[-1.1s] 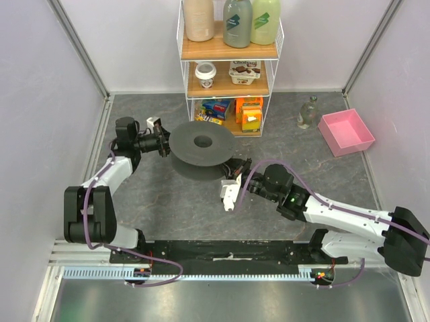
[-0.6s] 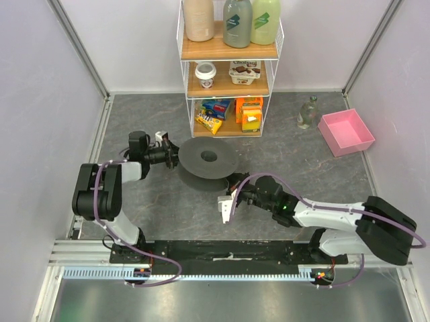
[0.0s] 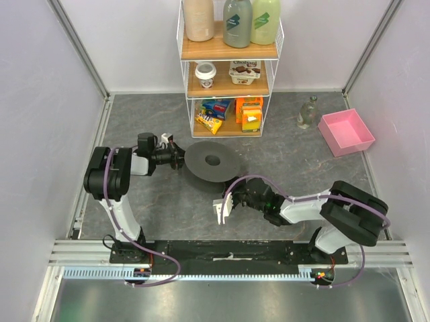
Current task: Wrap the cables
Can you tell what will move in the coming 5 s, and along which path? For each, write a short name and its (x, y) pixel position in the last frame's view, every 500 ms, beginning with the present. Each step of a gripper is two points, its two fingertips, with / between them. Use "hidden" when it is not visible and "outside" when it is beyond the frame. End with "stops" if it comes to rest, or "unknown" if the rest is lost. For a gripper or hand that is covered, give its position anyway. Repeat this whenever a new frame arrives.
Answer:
dark grey cable spool: (212, 166) (214, 167) (207, 172) (204, 172) stops
robot's left gripper: (198, 158)/(198, 158) (199, 159)/(199, 159) (197, 157)/(198, 153) (189, 159)/(193, 149) (181, 155)/(186, 143) (177, 152)/(182, 140) (172, 151)/(177, 139) (165, 151)/(171, 139) (148, 140)/(159, 130) (146, 148)/(160, 145) (137, 164)/(155, 169)
robot's right gripper: (222, 178)/(222, 178) (224, 178)/(224, 178) (226, 181)/(226, 181) (226, 180)/(225, 178) (231, 183)/(229, 177) (236, 188)/(232, 180) (239, 188)/(236, 180) (248, 188)/(247, 175) (255, 177)/(260, 157) (253, 176)/(266, 159) (278, 159)/(299, 153)

